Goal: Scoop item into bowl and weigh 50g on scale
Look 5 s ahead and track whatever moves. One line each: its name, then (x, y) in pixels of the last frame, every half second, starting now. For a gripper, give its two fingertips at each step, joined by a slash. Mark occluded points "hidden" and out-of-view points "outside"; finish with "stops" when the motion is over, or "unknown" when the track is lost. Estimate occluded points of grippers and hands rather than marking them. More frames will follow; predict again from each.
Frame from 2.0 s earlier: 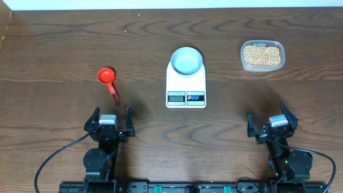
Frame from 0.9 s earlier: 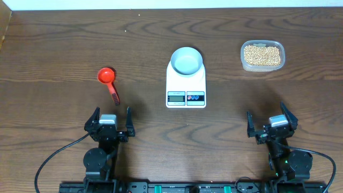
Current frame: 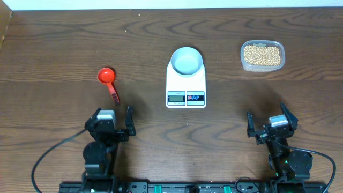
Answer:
red plastic scoop: (109, 83) (109, 83) (109, 83) (109, 83) (109, 83) (109, 83) (109, 83) (107, 78) (121, 66) (152, 69) (153, 68)
robot's left gripper: (103, 109)/(130, 111) (109, 89)/(135, 89) (119, 81)/(140, 78) (99, 92)/(117, 81) (91, 82)/(105, 74) (92, 80)/(104, 75) (99, 77)/(102, 76) (96, 70)/(96, 70) (114, 59)/(115, 58) (150, 70)/(150, 70) (150, 70)/(150, 70)

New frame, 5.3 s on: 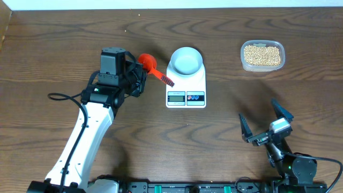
red plastic scoop: (153, 68) (151, 67) (150, 66) (150, 67) (150, 68) (154, 69) (158, 70) (161, 71) (163, 72) stops
robot's left gripper: (147, 70)/(147, 69) (144, 69)/(145, 68) (142, 68)/(142, 68) (141, 69)/(142, 68) (141, 70)/(142, 69) (149, 72)/(149, 71) (151, 72)/(151, 72) (156, 74)/(156, 73) (157, 74)/(157, 73) stops
robot's right gripper: (240, 114)/(269, 100) (234, 98)/(259, 80) (227, 72)/(245, 63) (222, 73)/(238, 66) (207, 66)/(220, 59) (184, 67)/(193, 64) (175, 72)/(182, 70) (172, 78)/(176, 77) (170, 79)/(174, 78) stops

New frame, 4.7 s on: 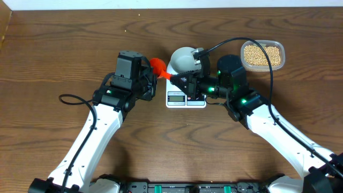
red plastic scoop: (165, 72) (167, 73) (167, 72) (188, 61) (209, 50) (227, 52) (242, 61) (273, 55) (286, 55) (283, 54) (280, 54)
robot's left gripper: (158, 75)/(158, 74) (161, 76)/(161, 75) (160, 79)/(161, 71) (158, 81)/(159, 67) (149, 67)/(163, 58) (147, 66)/(164, 62) (146, 69)/(166, 65) (149, 67)/(170, 66) (148, 67)/(171, 67) (149, 65)/(171, 65) (165, 74)/(186, 75)
robot's right gripper: (171, 79)/(173, 78) (172, 78)/(173, 78) (175, 77)/(175, 77) (189, 68)/(189, 68) (214, 56)/(214, 56) (234, 57)/(234, 57) (249, 64)/(249, 64) (276, 59)/(276, 59) (287, 59)/(287, 59) (283, 58)/(283, 58) (282, 58)/(282, 58)

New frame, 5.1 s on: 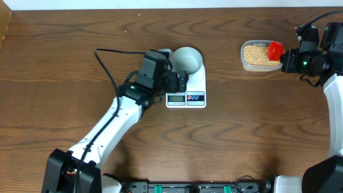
robot's left gripper: (168, 75)/(189, 77) (183, 90)/(203, 94) (192, 94)/(212, 99) (193, 94)/(212, 100) (193, 96)/(212, 102) stops

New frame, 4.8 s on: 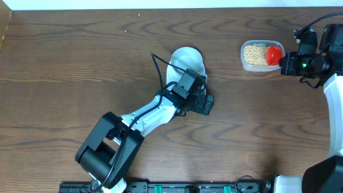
robot's left gripper: (195, 97)/(214, 104) (194, 97)/(213, 104) (194, 97)/(213, 103) (192, 95)/(211, 101) (196, 81)/(216, 90) (193, 89)/(213, 97) (197, 97)/(216, 107) (194, 94)/(213, 104) (194, 96)/(213, 105) stops

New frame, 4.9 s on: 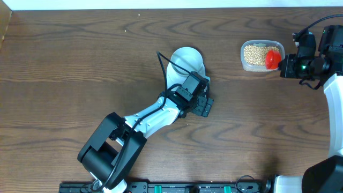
robot's left gripper: (194, 98)/(212, 106) (193, 97)/(212, 104) (190, 72)/(214, 81) (170, 71)/(194, 76) (169, 72)/(193, 80) (159, 70)/(183, 80) (157, 77)/(180, 89) (157, 84)/(179, 95) (162, 84)/(184, 97) (157, 75)/(180, 88) (158, 78)/(181, 89)

